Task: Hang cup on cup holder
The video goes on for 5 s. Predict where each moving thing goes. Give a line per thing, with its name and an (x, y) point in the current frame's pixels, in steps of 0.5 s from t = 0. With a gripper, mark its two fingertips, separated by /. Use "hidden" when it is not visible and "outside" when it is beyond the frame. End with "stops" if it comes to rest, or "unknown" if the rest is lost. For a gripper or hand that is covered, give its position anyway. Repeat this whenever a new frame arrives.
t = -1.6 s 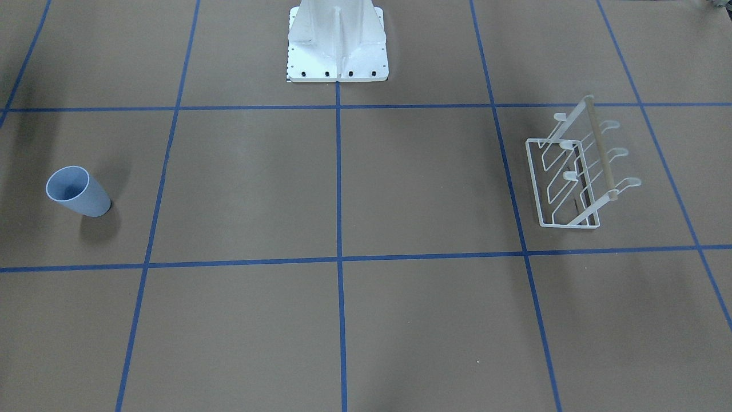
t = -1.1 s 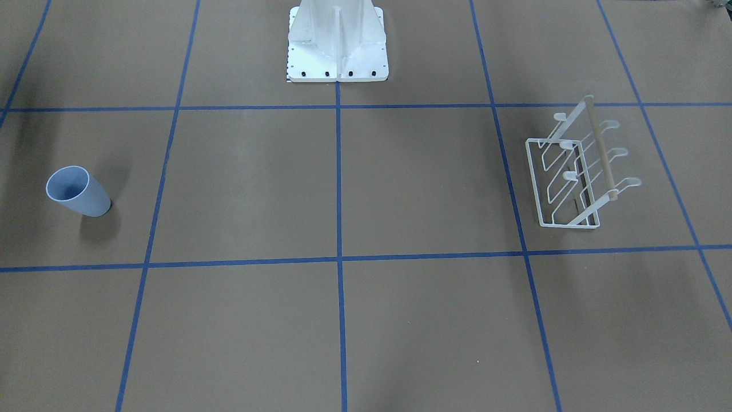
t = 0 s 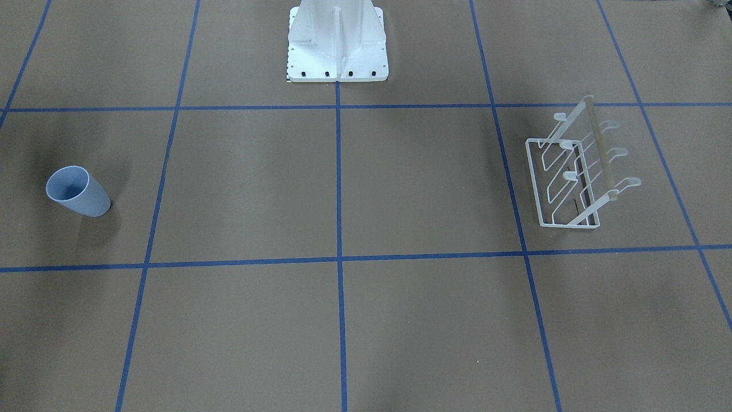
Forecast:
light blue cup: (78, 191) (78, 191) (78, 191) (80, 191) (87, 189) (95, 187) (121, 177) (147, 168) (191, 131) (229, 83) (258, 40)
robot's left gripper: outside outside outside outside outside outside outside outside (676, 159)/(641, 138) (591, 132)/(563, 96) (485, 95)/(473, 47)
robot's right gripper: outside (18, 202)/outside (57, 190)/(13, 206) (65, 191)/(23, 206) (74, 191)/(44, 203) (70, 192)/(68, 193) (79, 188)/(78, 189) (113, 182)/(112, 183) (166, 137)/(165, 139) (220, 89)/(220, 91) (239, 56)/(239, 59)

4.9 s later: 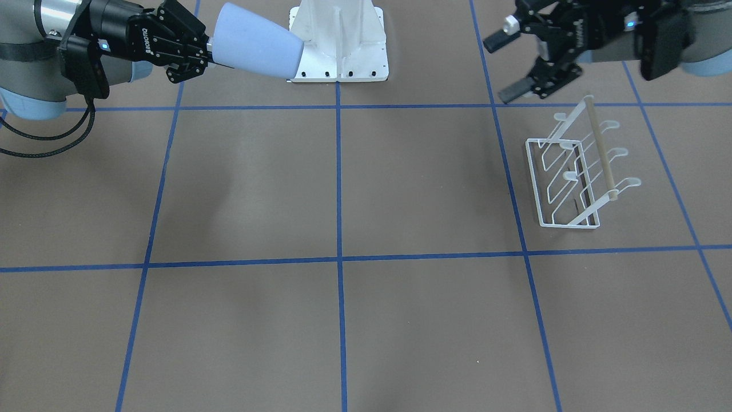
light blue cup: (256, 42) (269, 24) (282, 8) (291, 5) (301, 1) (304, 0) (304, 0) (305, 0) (307, 0) hidden hidden
robot's left gripper: (497, 99)/(482, 52) (442, 73)/(439, 26) (396, 48)/(394, 3) (367, 23)/outside (346, 7)/outside (338, 3)/outside outside outside outside outside outside
robot's right gripper: (239, 59)/(239, 61) (246, 39)/(246, 42) (265, 17)/(265, 20) outside/(276, 2) outside outside outside outside outside outside/(286, 6) outside/(278, 13)

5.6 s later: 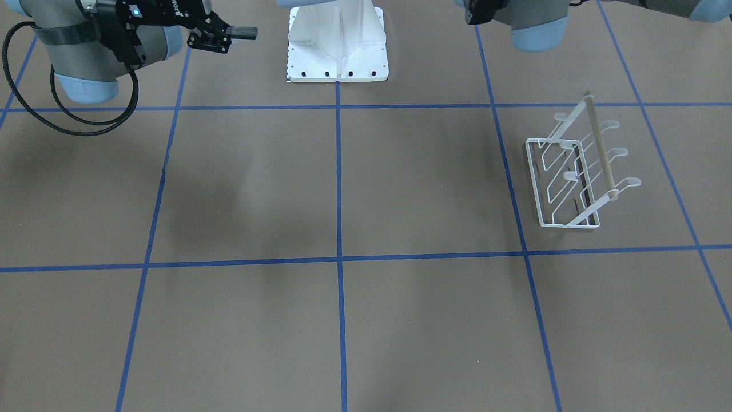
light blue cup: (309, 0) (343, 43) (391, 82) (465, 112) (539, 143) (579, 152) (597, 156) (592, 161) (586, 169) (580, 177) (571, 182)
robot's left gripper: outside (379, 29)/outside (414, 80)/(398, 57) (486, 108)/(459, 95) (567, 126)/(532, 120) (615, 133)/(577, 133) (625, 139)/(588, 140) (616, 145)/(580, 146) (607, 153)/(573, 153) (602, 161)/(569, 161) (603, 170)/(570, 171)
robot's right gripper: outside/(259, 32) (202, 30)/(206, 84) (109, 134)/(86, 176) (9, 216)/outside outside outside outside stops

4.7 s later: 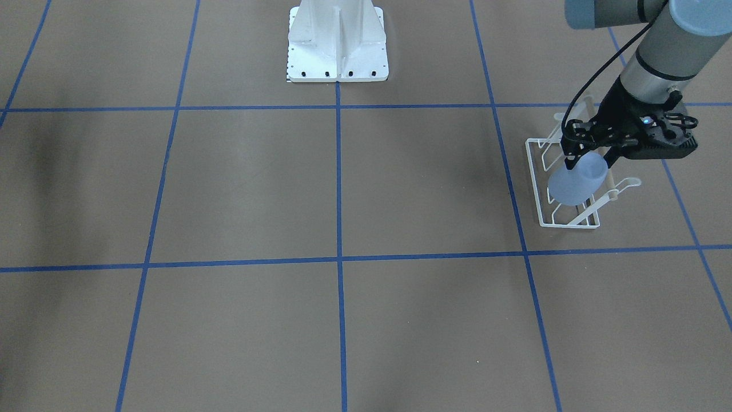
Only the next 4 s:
light blue cup: (578, 180) (568, 183) (558, 187) stops
robot's left gripper: (601, 165)/(568, 165) (604, 172)/(572, 173) (610, 167)/(565, 166) (630, 162)/(580, 159) (731, 157)/(677, 154) outside outside outside outside

